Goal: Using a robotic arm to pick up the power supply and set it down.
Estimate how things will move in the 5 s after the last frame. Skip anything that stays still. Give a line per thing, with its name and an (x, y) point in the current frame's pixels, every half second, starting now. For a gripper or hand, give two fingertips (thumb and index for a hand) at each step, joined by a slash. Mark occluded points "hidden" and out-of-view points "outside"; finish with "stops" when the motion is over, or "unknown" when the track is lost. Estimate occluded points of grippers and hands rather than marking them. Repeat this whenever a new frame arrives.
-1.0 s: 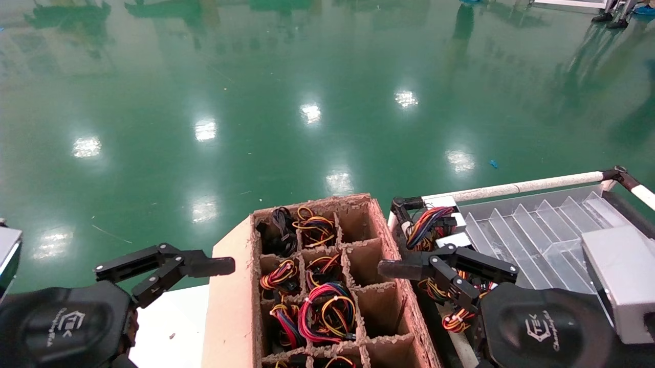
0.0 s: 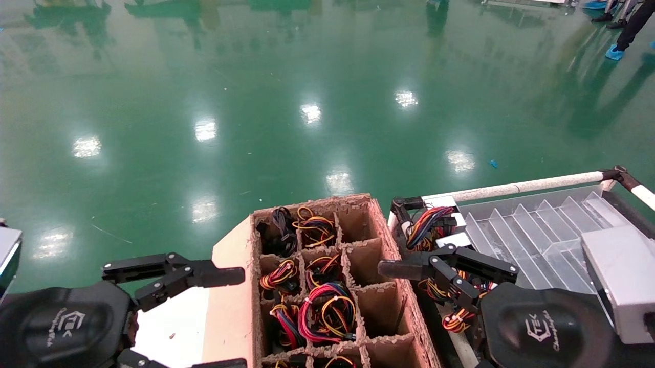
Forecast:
grey power supply with coloured cables: (330, 325) (330, 325) (330, 325) (330, 325) (330, 325) (331, 319) (340, 257) (380, 158) (448, 124) (487, 156) (488, 177)
left gripper: (245, 275)/(247, 365) (253, 295)/(255, 336) (253, 310)/(254, 321) (253, 304)/(254, 327) (253, 299)/(255, 333) (251, 290)/(253, 343) (242, 273)/(244, 364) (236, 266)/(237, 367) stops
right gripper: (379, 268)/(381, 367) (379, 260)/(362, 349) (345, 280)/(339, 353) (343, 285)/(339, 336) (341, 290)/(339, 318) (338, 281)/(339, 291) (344, 178)/(345, 189) (387, 54)/(386, 65) (461, 29)/(460, 40) (503, 73)/(501, 83) (500, 105)/(498, 114)

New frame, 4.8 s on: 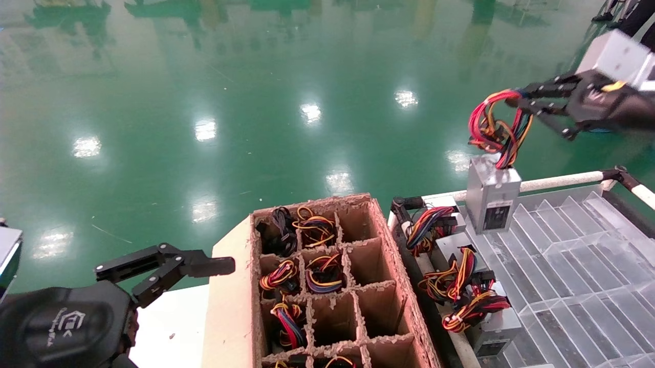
grey power supply with coloured cables: (495, 172) (477, 186) (480, 195) (478, 194) (474, 190) (475, 196) (477, 201) (478, 206) stops
black case with red handle: hidden hidden hidden hidden hidden hidden hidden (566, 145) (535, 153) (503, 160) (472, 168)
right gripper: (508, 94)/(506, 102) (488, 123)/(486, 131) (502, 130)/(500, 139) (497, 128)/(495, 136) (488, 124)/(486, 131) (492, 132)/(490, 138) (496, 139)/(493, 146) (499, 147)/(496, 153) (499, 148)/(492, 157) (498, 149)/(487, 162) (497, 150)/(483, 166)
hand of person in blue shirt on the left: outside (631, 5)/(640, 14) (579, 6)/(588, 17) (516, 8)/(524, 19) (450, 10)/(458, 21) (403, 17)/(412, 29) (356, 23)/(366, 36) (309, 30)/(320, 44) (292, 37)/(304, 52) (274, 44)/(287, 60) (257, 51)/(270, 67)
hand of person in blue shirt on the right: outside (627, 1)/(621, 9) (574, 1)/(567, 9) (512, 3)/(504, 12) (446, 5)/(439, 15) (399, 12)/(391, 22) (352, 19)/(344, 28) (305, 26)/(296, 35) (288, 33)/(278, 42) (270, 41)/(260, 50) (253, 48)/(242, 57)
hand of person in white shirt: outside outside outside outside outside outside outside (574, 103)/(580, 111) (544, 110)/(551, 119) (515, 118)/(522, 127) (485, 125)/(492, 135)
hand of person in red shirt on the left: outside outside outside outside (554, 11)/(548, 15) (510, 14)/(504, 18) (466, 17)/(461, 21) (423, 19)/(418, 24) (387, 24)/(382, 28) (352, 28)/(347, 33) (316, 33)/(312, 38)
hand of person in red shirt on the right: outside outside outside outside (632, 36)/(635, 42) (586, 38)/(588, 44) (540, 40)/(542, 46) (494, 42)/(496, 48) (463, 41)/(465, 47) (431, 40)/(434, 46) (399, 39)/(403, 45)

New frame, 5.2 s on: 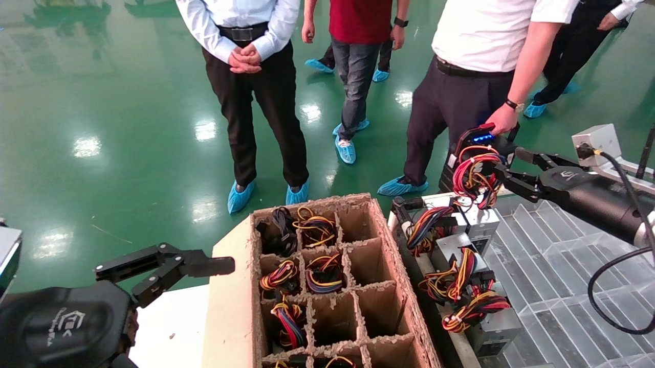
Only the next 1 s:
black case with red handle: (475, 167) (486, 154) (489, 149)
right gripper: (516, 151)/(484, 167) (533, 140)/(489, 156) (528, 125)/(488, 147)
hand of person in white shirt: (484, 124)/(491, 134) (494, 114)/(500, 123) (500, 107)/(507, 116)
hand of person in red shirt on the right: (392, 43)/(395, 49) (367, 58)/(370, 64) (349, 52)/(353, 58)

